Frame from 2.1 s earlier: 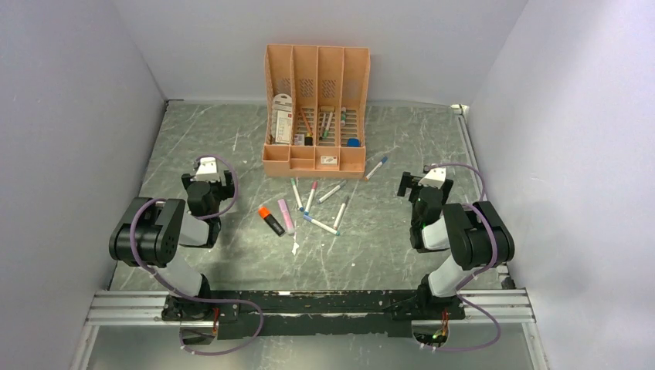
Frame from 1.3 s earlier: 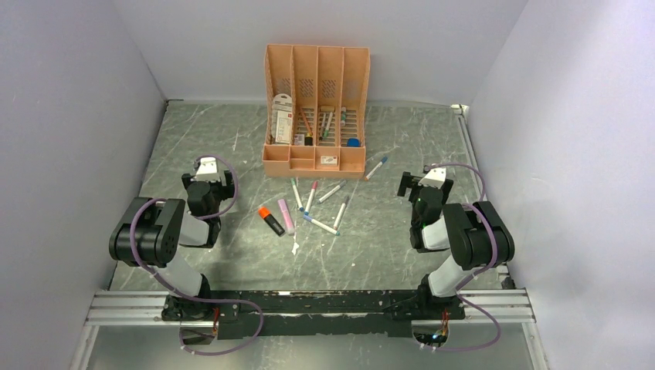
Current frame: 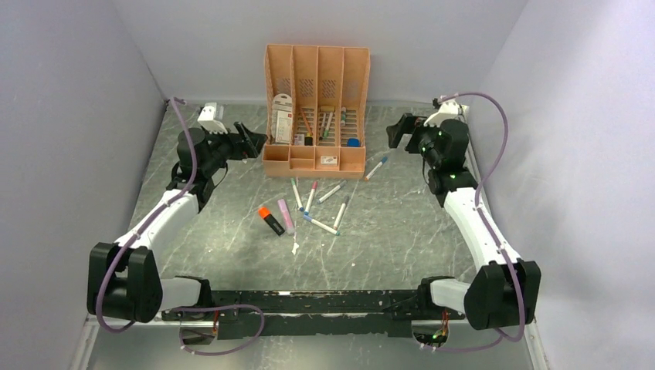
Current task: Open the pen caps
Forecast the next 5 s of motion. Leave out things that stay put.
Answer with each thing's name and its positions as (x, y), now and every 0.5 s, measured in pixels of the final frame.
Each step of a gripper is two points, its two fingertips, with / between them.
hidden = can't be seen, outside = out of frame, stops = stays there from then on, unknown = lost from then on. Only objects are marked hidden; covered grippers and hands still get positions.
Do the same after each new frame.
white marker with orange end: (376, 169) (376, 169) (376, 169) (376, 169) (376, 169) (377, 170) (384, 178) (364, 183) (319, 214) (299, 221) (295, 219)
blue pen cap: (384, 160) hidden hidden hidden hidden hidden hidden (360, 166) (310, 196) (289, 205) hidden
robot's left gripper: (245, 136)/(267, 136) (254, 154)/(272, 151) (261, 164)/(276, 162) (253, 179)/(270, 178) (249, 183)/(268, 182) (247, 184)/(267, 182) (252, 186)/(270, 184) (268, 197)/(279, 191) (275, 202)/(284, 197) (278, 204)/(288, 199) (284, 207)/(291, 203)
robot's right gripper: (389, 127)/(417, 130) (379, 154)/(404, 160) (371, 175)/(391, 183) (383, 159)/(403, 166) (375, 160)/(393, 166) (374, 175)/(382, 177) (386, 188)/(389, 188) (368, 185)/(371, 185) (321, 220)/(322, 220) (300, 227)/(302, 227) (296, 221)/(298, 220)

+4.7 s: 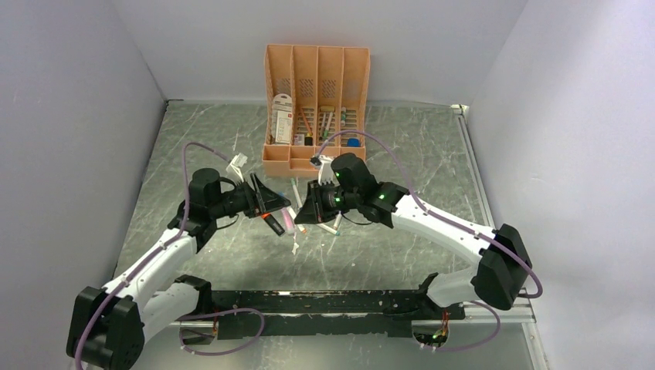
white marker with orange end: (297, 219) (294, 220) (292, 225) (291, 230) (292, 228) (296, 226) (298, 241) (306, 243) (331, 232) (363, 219) (372, 219)
blue pen cap: (288, 203) hidden hidden hidden hidden hidden (271, 185) (262, 183) (250, 192) (238, 206) (236, 212)
robot's left gripper: (281, 206)/(290, 202) (286, 207)/(291, 204) (290, 206)/(292, 205) (292, 208)/(294, 207) (294, 203)/(296, 202) (298, 198)/(300, 196) (293, 201)/(295, 200) (265, 176)/(267, 175) (248, 194)/(251, 194) (235, 207)/(239, 206) (234, 212)/(237, 212)
robot's right gripper: (296, 220)/(298, 220) (297, 223)/(299, 222) (295, 232)/(296, 231) (290, 235)/(295, 233) (290, 231)/(291, 230) (296, 226)/(297, 226) (296, 233)/(297, 233) (304, 255)/(306, 255) (354, 215)/(356, 215) (373, 215)/(375, 216) (371, 220)/(375, 220)

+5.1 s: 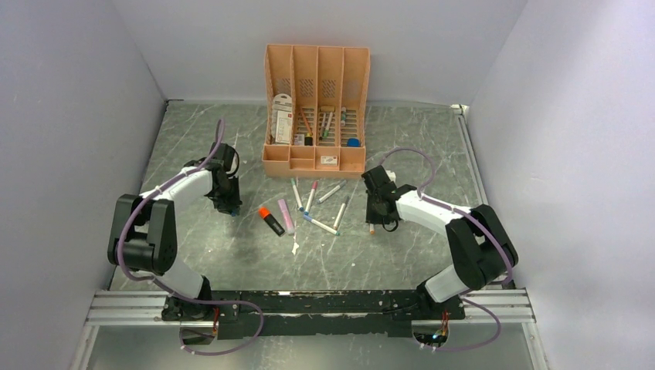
robot's left gripper: (234, 213)/(238, 213) (232, 214)/(240, 212) (230, 203)/(243, 201) (233, 193)/(258, 188) (238, 198)/(262, 193) (240, 193)/(263, 185) (241, 183)/(264, 173) (251, 201)/(273, 193) (277, 211)/(298, 206) (281, 208)/(303, 205) (269, 218)/(290, 217)
robot's right gripper: (370, 220)/(376, 221) (368, 212)/(380, 213) (337, 225)/(353, 223) (328, 220)/(344, 217) (333, 216)/(349, 214) (337, 209)/(355, 208) (337, 201)/(357, 201) (346, 214)/(367, 213) (354, 211)/(375, 212) (347, 216)/(368, 216) (333, 215)/(349, 215)

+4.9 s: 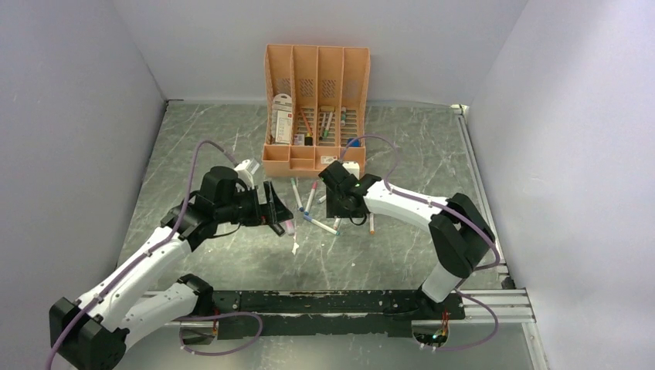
white marker with pale end: (340, 215) (340, 215) (349, 216) (350, 213) (335, 224) (328, 223) (322, 222) (319, 223) (318, 225) (317, 227) (322, 232)
grey pen cap: hidden hidden hidden (342, 194) (328, 208) (321, 207) (315, 207) (312, 207) hidden hidden hidden
robot's left gripper: (271, 217)/(292, 214) (265, 222)/(287, 222) (268, 226)/(288, 228) (279, 224)/(298, 219) (298, 209)/(314, 204) (303, 212)/(316, 205) (309, 215)/(319, 203) (312, 215)/(320, 206) (315, 212)/(317, 210) (317, 212)/(318, 212) (323, 215)/(324, 214)
robot's right gripper: (333, 214)/(349, 214) (334, 221)/(348, 223) (339, 221)/(342, 221) (352, 216)/(354, 216) (336, 236)/(337, 235) (330, 230)/(332, 230) (325, 225)/(326, 224) (321, 228)/(322, 228) (320, 232)/(322, 232) (316, 235)/(325, 233) (315, 232)/(318, 231)

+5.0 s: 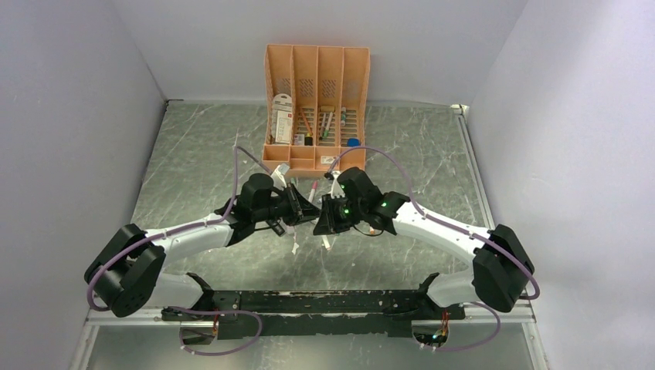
white marker with pale end: (322, 232) (324, 237) (324, 235) (323, 229) (333, 254) (339, 250) (358, 234) (375, 221) stops
grey pen cap: hidden hidden hidden hidden (285, 169) (277, 179) (275, 190) (273, 199) (274, 201) (275, 203) (275, 207)
robot's left gripper: (323, 215)/(324, 214) (323, 217)/(324, 217) (324, 218)/(325, 218) (324, 206)/(326, 206) (288, 166)/(289, 165) (276, 175)/(277, 175) (272, 193)/(273, 192) (273, 195)/(275, 194) (274, 197)/(276, 197) (274, 199)/(275, 198) (274, 203)/(276, 203)
robot's right gripper: (315, 232)/(318, 231) (317, 237)/(319, 236) (317, 238)/(319, 238) (317, 228)/(319, 228) (326, 255)/(328, 254) (332, 248)/(335, 247) (357, 232)/(360, 232) (375, 220)/(378, 220) (377, 218)/(380, 218) (373, 219)/(377, 219) (370, 220)/(377, 219)

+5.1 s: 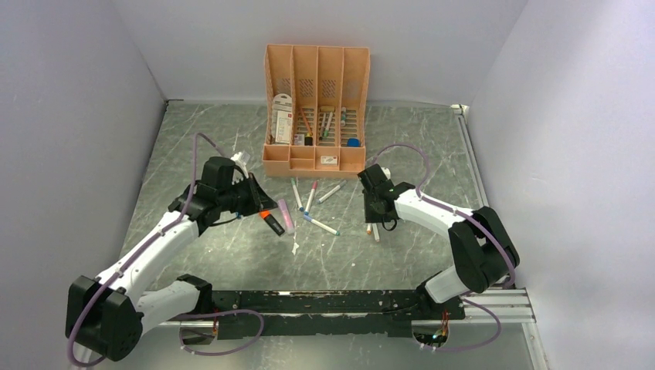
grey pen cap: (274, 207) hidden hidden hidden hidden (255, 211) (255, 211) (255, 211) (255, 211) (255, 211) hidden
white marker with blue cap and green end: (321, 225) (321, 225) (321, 225) (321, 225) (321, 225) (321, 225) (321, 225) (321, 225) (319, 229) (314, 231) (306, 227)
robot's left gripper: (274, 205)/(275, 204) (268, 213)/(270, 213) (264, 218)/(266, 217) (259, 224)/(262, 223) (249, 217)/(254, 216) (244, 216)/(254, 214) (240, 199)/(266, 192) (241, 197)/(267, 190) (244, 198)/(270, 191) (258, 202)/(280, 194) (271, 206)/(288, 197)
robot's right gripper: (370, 219)/(376, 219) (371, 218)/(379, 218) (364, 209)/(380, 209) (356, 212)/(374, 210) (348, 216)/(366, 213) (342, 224)/(360, 220) (321, 229)/(343, 219) (321, 231)/(338, 221) (319, 233)/(323, 230) (323, 245)/(325, 244) (305, 229)/(308, 228)

